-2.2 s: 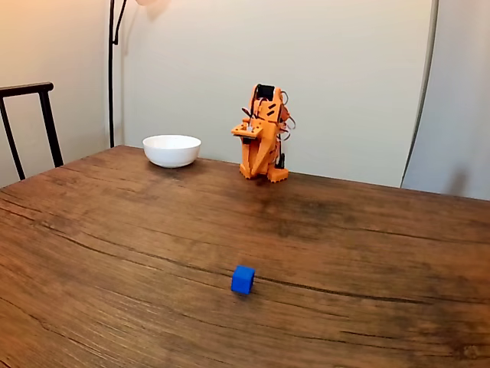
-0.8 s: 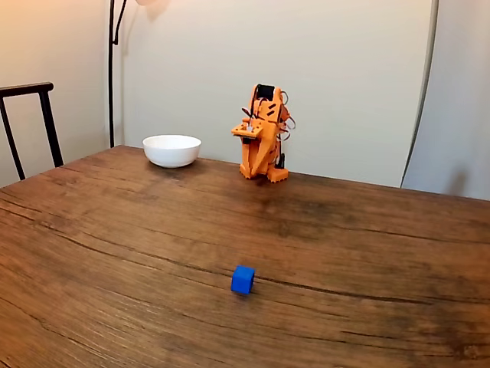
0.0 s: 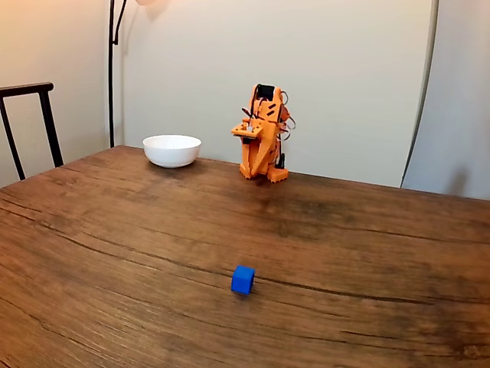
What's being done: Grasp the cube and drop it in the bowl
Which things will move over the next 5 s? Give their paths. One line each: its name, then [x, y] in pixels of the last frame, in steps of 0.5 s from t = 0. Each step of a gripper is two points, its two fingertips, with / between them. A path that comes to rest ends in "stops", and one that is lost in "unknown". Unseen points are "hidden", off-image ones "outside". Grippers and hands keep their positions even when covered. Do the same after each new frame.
gripper: [250, 168]/[249, 168] [250, 168]/[249, 168] [250, 163]/[249, 162] [251, 137]/[250, 136] [250, 113]/[249, 113] [239, 109]/[238, 109] [241, 165]/[239, 165] [244, 204]/[242, 204] [247, 222]/[245, 221] [246, 225]/[199, 219] [266, 254]/[200, 246]

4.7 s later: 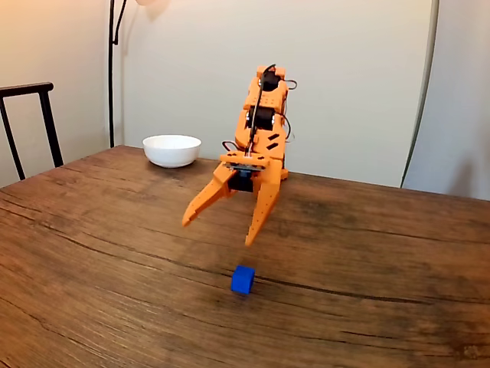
blue cube: [243, 280] [243, 280] [243, 280] [246, 280] [251, 281] [256, 281] [254, 272] [245, 235] [232, 180] [219, 131] [209, 104]
gripper: [247, 223]/[186, 215] [266, 266]/[200, 258] [264, 280]/[200, 272] [265, 286]/[225, 281] [267, 287]/[249, 284] [267, 286]/[250, 284] [267, 285]/[252, 283] [239, 205]/[224, 204] [227, 155]/[215, 154] [217, 132]/[208, 132] [195, 93]/[192, 95]

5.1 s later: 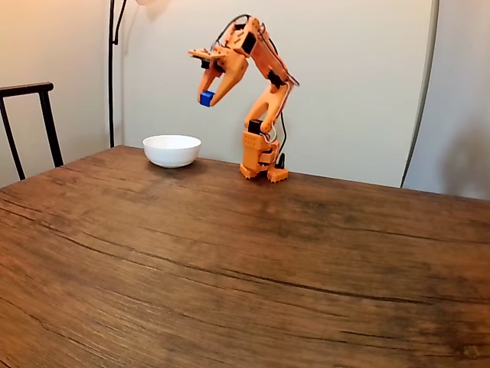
blue cube: [207, 98] [204, 111] [185, 112] [175, 138] hidden hidden hidden hidden hidden hidden hidden
gripper: [198, 95]/[196, 97] [190, 104]/[191, 106] [168, 104]/[172, 107] [157, 127]/[165, 129] [153, 129]/[165, 133] [157, 119]/[159, 120] [200, 127]/[197, 127] [229, 117]/[224, 117] [250, 127]/[243, 128] [249, 157]/[242, 157] [250, 174]/[244, 174]

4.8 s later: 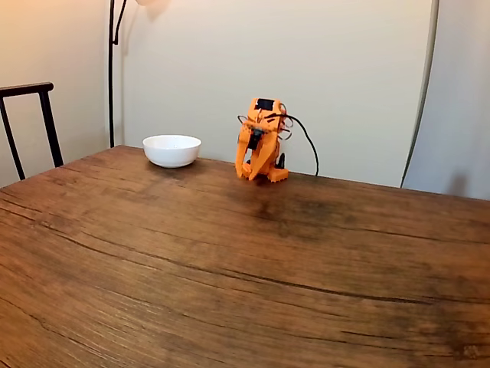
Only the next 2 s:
gripper: [249, 164]/[242, 164] [252, 184]/[246, 183] stops

